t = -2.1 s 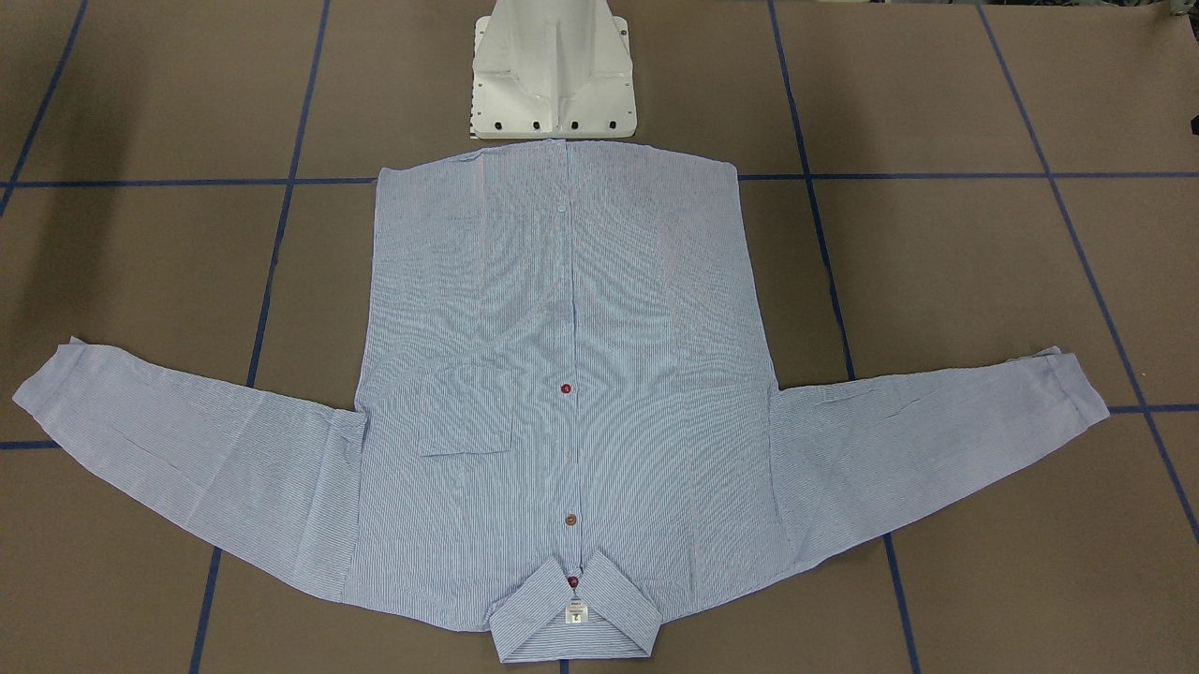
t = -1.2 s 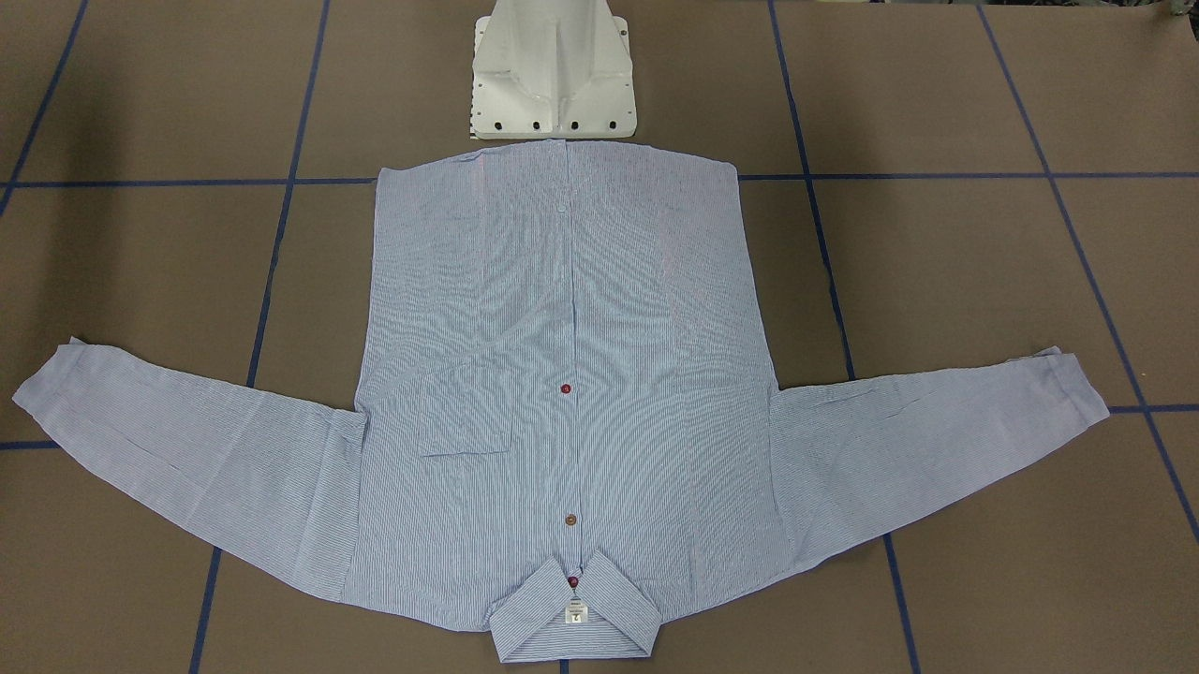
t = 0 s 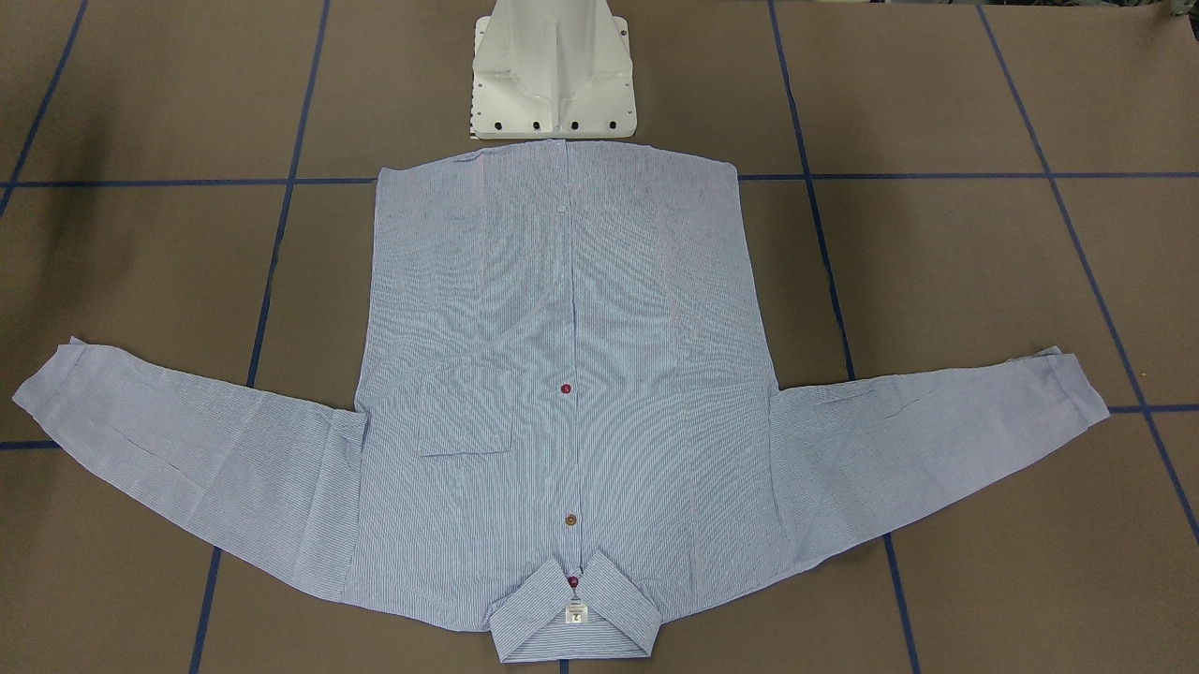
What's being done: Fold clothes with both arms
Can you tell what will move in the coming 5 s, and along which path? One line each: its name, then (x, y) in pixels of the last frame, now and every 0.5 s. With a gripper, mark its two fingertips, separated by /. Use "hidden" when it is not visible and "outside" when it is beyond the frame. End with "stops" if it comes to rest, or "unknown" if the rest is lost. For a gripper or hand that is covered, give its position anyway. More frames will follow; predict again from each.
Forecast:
blue striped shirt: (564, 408) (564, 408) (564, 408) (564, 408) (564, 408) (564, 408) (564, 408) (565, 408) (567, 408) (598, 408) (610, 407)
robot's right gripper: outside (63, 311)/(1, 311) (84, 328)/(39, 327) (95, 344)/(56, 343) (83, 351)/(43, 350) (76, 354)/(43, 353) (63, 354)/(62, 354) (73, 347)/(72, 347) (124, 357)/(123, 357) (297, 390)/(297, 390) (497, 382)/(497, 382)

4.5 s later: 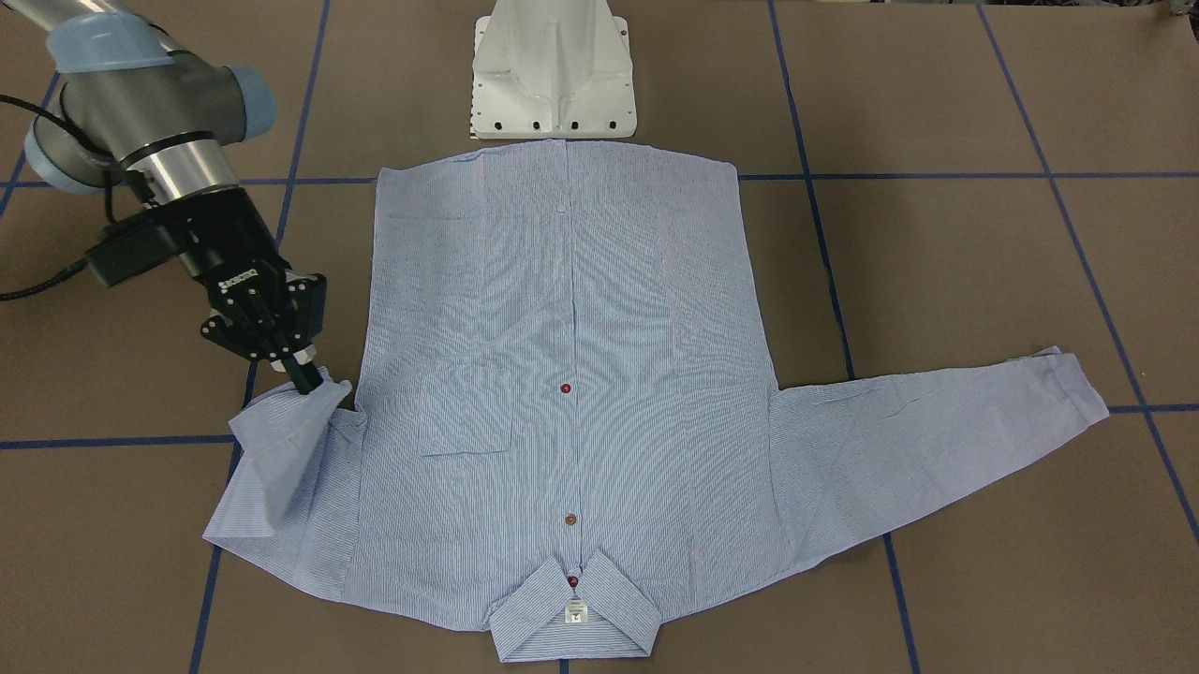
blue striped shirt: (599, 408) (611, 407) (622, 407) stops
robot's left gripper: outside outside outside outside outside outside outside outside/(1161, 280) (1152, 336)/(1087, 317) (1097, 351)/(1042, 339) (1091, 365)/(1043, 357)
robot's right gripper: (311, 391)/(311, 391) (509, 383)/(509, 383) (626, 397)/(625, 397) (683, 400)/(682, 400) (701, 390)/(694, 390) (728, 381)/(660, 372) (616, 413)/(531, 401) (380, 391)/(282, 397) (117, 368)/(9, 393) (0, 343)/outside outside

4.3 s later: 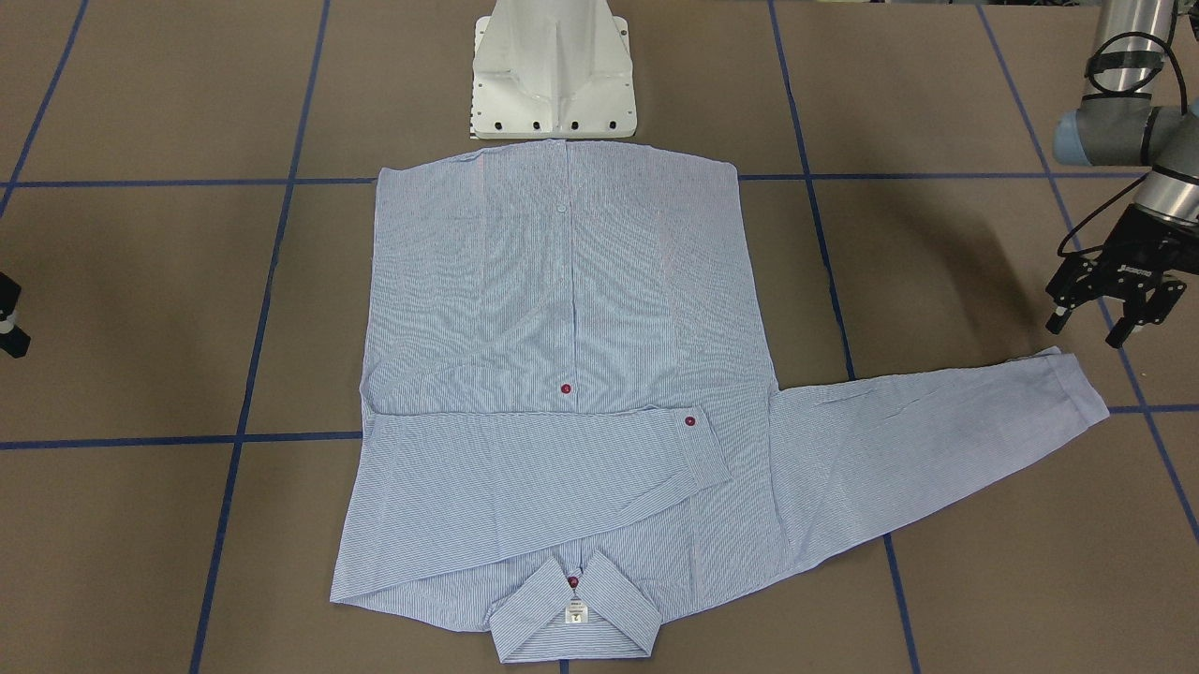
blue striped shirt: (628, 406) (628, 406) (628, 406) (628, 406) (621, 406) (605, 405) (589, 403) (572, 401) stops
robot's left gripper: (1109, 347)/(1051, 333) (1094, 357)/(1043, 347) (1080, 374)/(1046, 368) (1040, 365)/(1040, 365) (989, 349)/(988, 349) (831, 366)/(830, 365) (612, 362)/(611, 361) (531, 366)/(530, 366) (494, 348)/(480, 340) (553, 300)/(488, 266) (655, 244)/(590, 212)
robot's right gripper: (24, 351)/outside outside outside outside outside outside outside outside outside (77, 278)/outside (263, 219)/(185, 222)

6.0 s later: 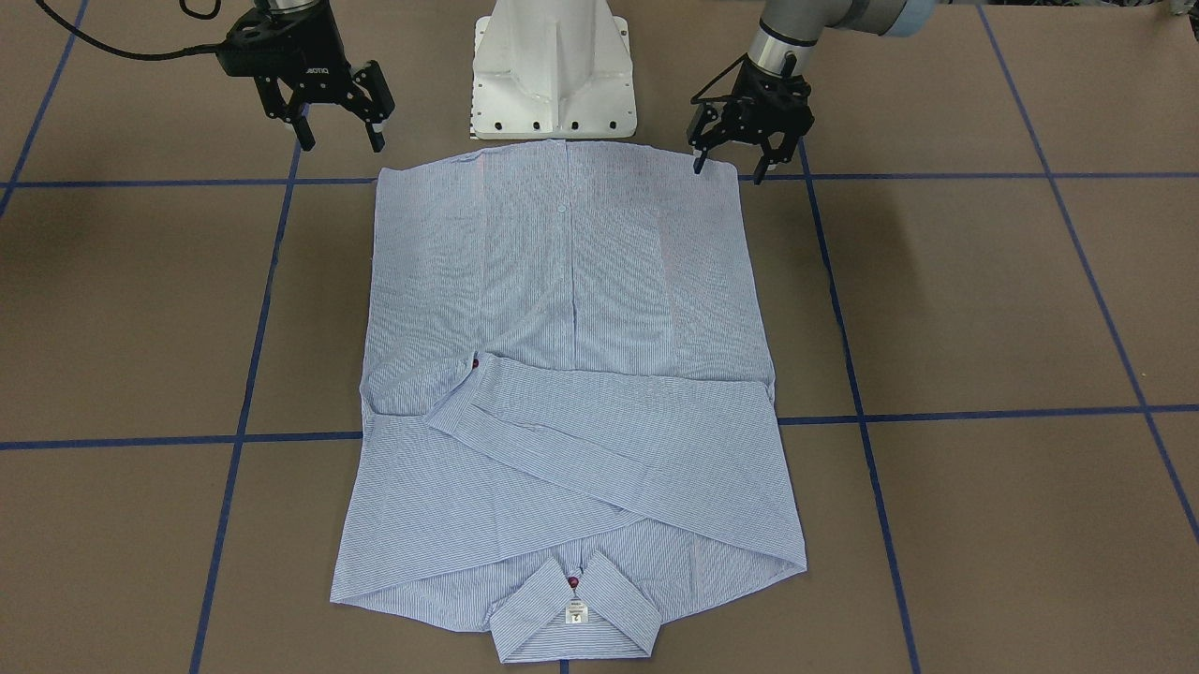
robot's left gripper: (752, 183)/(697, 173) (753, 172)/(704, 164) (741, 173)/(711, 168) (741, 174)/(712, 169) (738, 175)/(715, 172) (731, 176)/(718, 174) (720, 171)/(720, 171) (708, 162)/(707, 162) stops
robot's right gripper: (378, 151)/(314, 150) (380, 150)/(316, 149) (380, 149)/(316, 149) (381, 150)/(317, 149) (381, 150)/(317, 149) (381, 150)/(317, 149) (383, 148)/(319, 148) (392, 144)/(330, 143) (389, 160)/(345, 159) (385, 166)/(354, 164) (389, 169)/(359, 167)

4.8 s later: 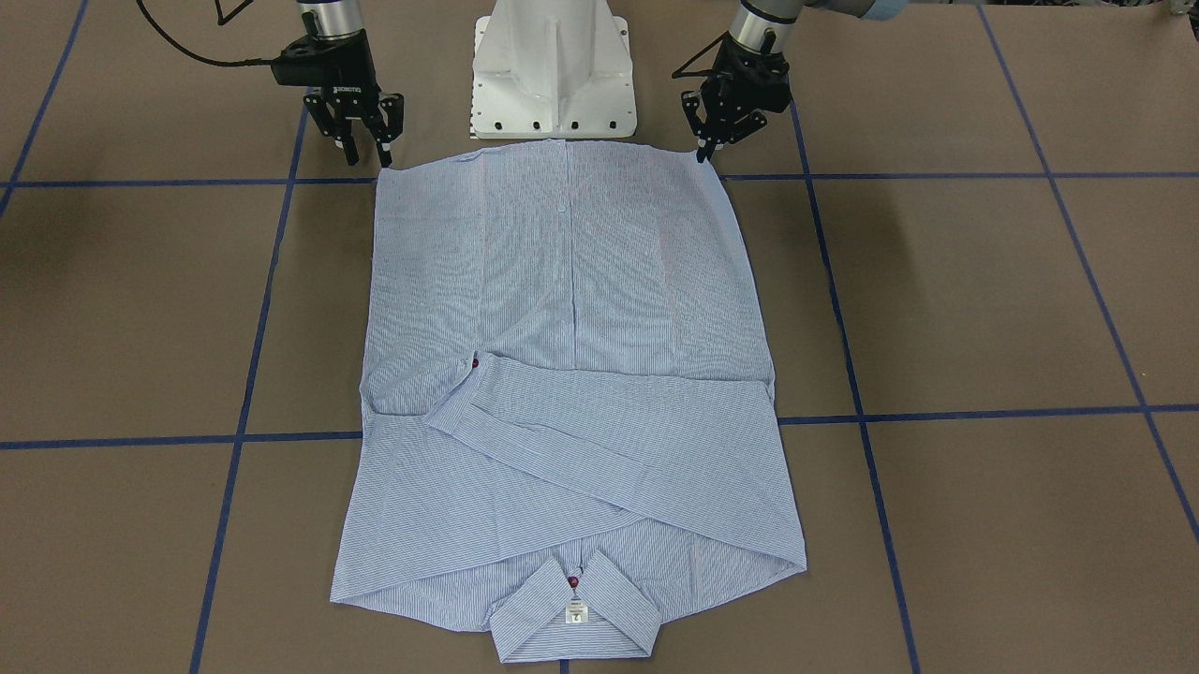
blue striped shirt: (568, 401) (568, 401) (568, 401) (562, 360) (555, 308) (555, 283) (559, 286) (563, 331) (567, 377) (568, 389) (566, 390)
robot's left gripper: (700, 163)/(700, 163) (699, 162)/(699, 161) (699, 161)/(698, 161) (695, 154)/(694, 154) (688, 71)/(688, 71) (719, 6)/(718, 5) (718, 113)/(718, 113) (755, 201)/(755, 201) (755, 310)/(754, 310) (749, 403)/(748, 403) (759, 429)/(759, 429)
robot's right gripper: (387, 167)/(356, 165) (394, 173)/(368, 171) (390, 174)/(384, 174) (390, 163)/(389, 163) (363, 76)/(363, 76) (344, 31)/(344, 31) (338, 84)/(338, 84) (342, 209)/(342, 209) (365, 324)/(365, 323) (363, 395)/(363, 395) (351, 438)/(351, 438)

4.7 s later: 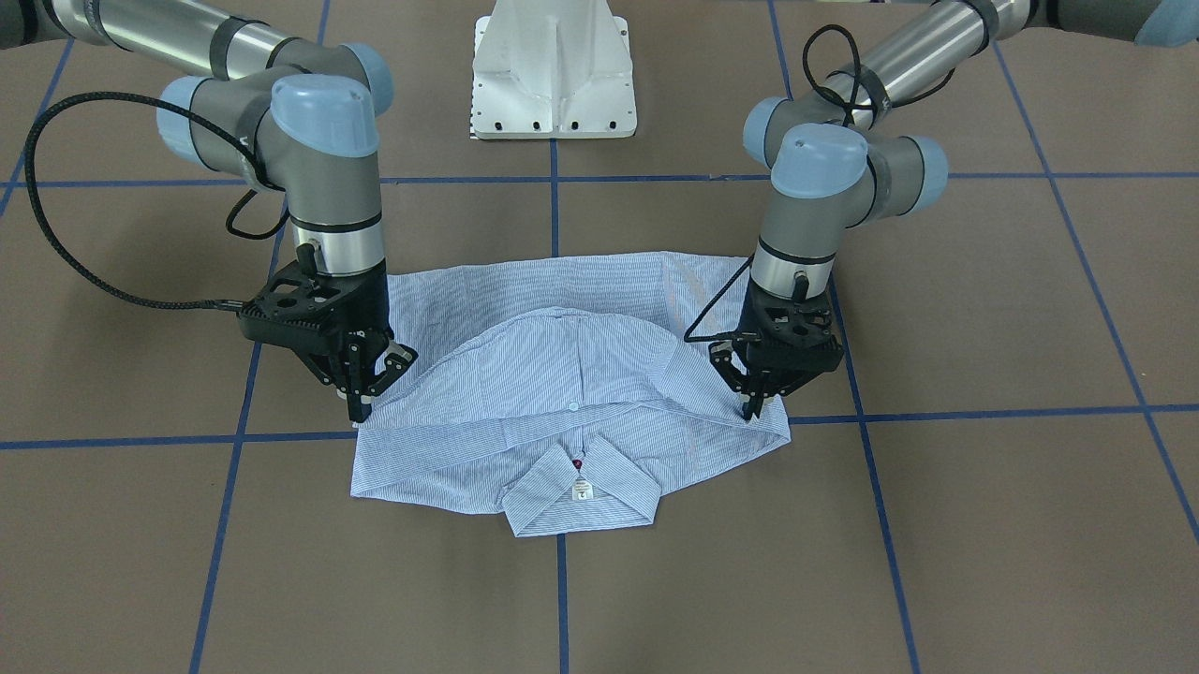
blue striped shirt: (568, 389) (565, 390) (563, 391) (562, 392) (562, 393) (562, 394) (562, 395) (562, 395) (562, 395) (605, 409) (661, 428)
robot's left gripper: (750, 416)/(749, 416) (765, 433)/(764, 433) (774, 440)/(773, 440) (778, 447)/(777, 446) (788, 427)/(749, 413) (810, 342)/(746, 316) (769, 286)/(715, 266) (749, 278)/(707, 265) (737, 277)/(721, 272) (775, 278)/(775, 278) (893, 381)/(893, 381)
robot's right gripper: (361, 417)/(361, 417) (344, 443)/(344, 443) (331, 452)/(331, 452) (333, 454)/(333, 454) (365, 449)/(323, 443) (356, 405)/(275, 398) (358, 399)/(277, 392) (361, 397)/(281, 391) (366, 395)/(286, 389) (367, 394)/(288, 388) (375, 391)/(296, 386)

